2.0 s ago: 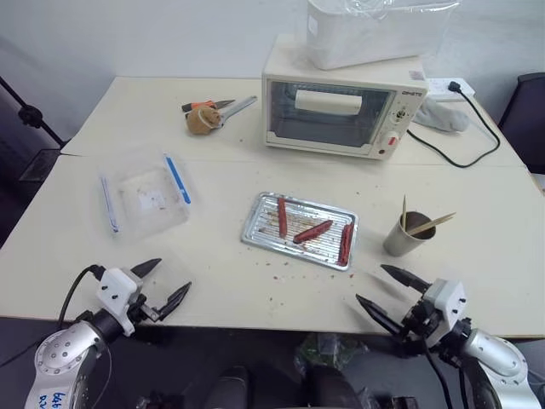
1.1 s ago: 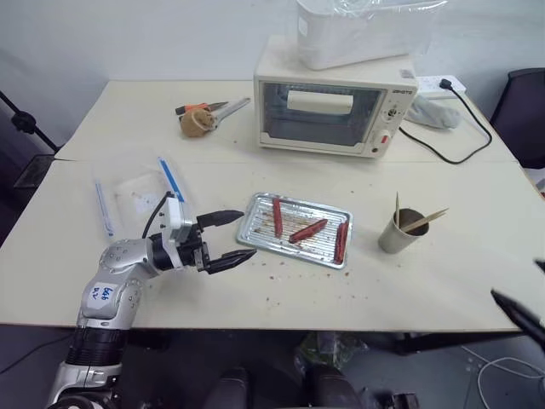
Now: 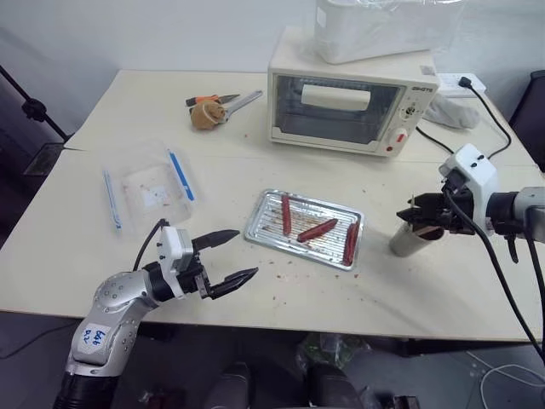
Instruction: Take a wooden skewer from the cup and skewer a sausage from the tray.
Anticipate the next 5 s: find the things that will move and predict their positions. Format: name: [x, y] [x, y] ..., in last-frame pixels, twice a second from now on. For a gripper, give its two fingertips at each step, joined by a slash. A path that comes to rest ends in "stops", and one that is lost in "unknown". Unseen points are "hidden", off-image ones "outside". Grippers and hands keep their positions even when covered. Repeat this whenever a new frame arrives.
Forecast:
wooden skewer: [410, 223] [420, 199] [355, 153] [310, 173] [307, 182] [279, 199] [248, 216] [217, 233] [222, 234] [226, 235] [229, 236]
red sausage: [350, 244] [350, 244] [351, 244] [347, 241] [347, 241] [348, 242] [350, 243] [351, 244] [345, 242] [338, 240] [331, 238]
left gripper: [240, 232]/[259, 268] [248, 227]/[265, 264] [270, 199]/[290, 237] [280, 169]/[309, 199] [297, 182]/[306, 193] [277, 196]/[281, 202] [249, 211]/[253, 216] [221, 227]/[224, 230] [226, 228]/[228, 232] [230, 230]/[232, 234] [232, 231]/[234, 235]
right gripper: [396, 214]/[408, 201] [419, 179]/[422, 176] [370, 130]/[372, 126] [328, 155]/[330, 151] [322, 167]/[324, 164] [330, 193]/[334, 189] [344, 222]/[350, 217] [358, 251]/[365, 245] [353, 243]/[358, 239] [344, 237]/[353, 230] [334, 238]/[349, 229]

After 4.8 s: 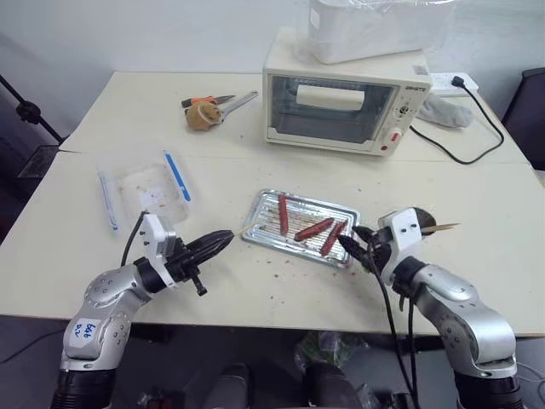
wooden skewer: [228, 236] [229, 236] [230, 237] [231, 237] [233, 236] [235, 235] [236, 233] [239, 241] [242, 251] stops
red sausage: [332, 239] [330, 236] [328, 233] [327, 232] [326, 228] [325, 226] [321, 224] [319, 222] [318, 219] [307, 234] [307, 239]
red sausage: [314, 230] [313, 229] [311, 228] [310, 227] [307, 226] stops
left gripper: [232, 231]/[234, 235] [232, 231]/[235, 236] [233, 232]/[235, 236] [234, 232]/[236, 236] [236, 231]/[238, 235] [237, 230]/[239, 235] [238, 229]/[240, 233] [241, 237]/[242, 241] [244, 247]/[245, 252] stops
right gripper: [337, 237]/[353, 228] [328, 240]/[345, 230] [320, 242]/[337, 233] [317, 244]/[333, 235] [326, 243]/[337, 236] [328, 242]/[338, 236] [324, 237]/[332, 231] [328, 231]/[332, 224] [334, 226]/[334, 216] [324, 239]/[322, 230] [323, 244]/[321, 235]

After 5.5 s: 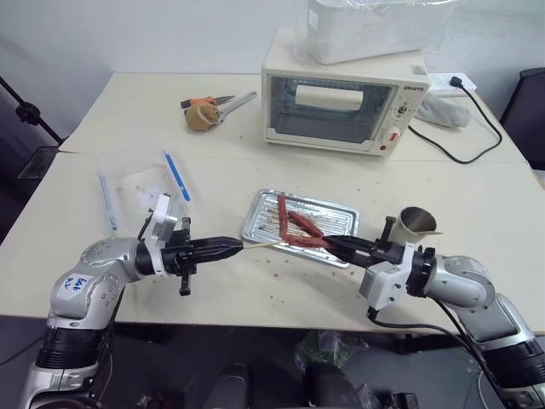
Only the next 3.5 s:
wooden skewer: [240, 247] [246, 249] [243, 249] [242, 249] [250, 251] [256, 251] [256, 243] [256, 235]
red sausage: [307, 242] [306, 243] [305, 244] [304, 246] [302, 248] [297, 248] [292, 240] [286, 232]
left gripper: [242, 242]/[244, 247] [248, 243]/[249, 248] [245, 244]/[246, 249] [244, 244]/[245, 249] [251, 245]/[252, 250] [256, 246]/[257, 251] [257, 239]/[258, 244] [257, 232]/[259, 237]
right gripper: [324, 247]/[322, 238] [323, 248]/[321, 239] [323, 249]/[321, 240] [324, 251]/[321, 241] [322, 253]/[319, 243] [318, 258]/[316, 242] [316, 264]/[319, 233] [314, 271]/[321, 225]

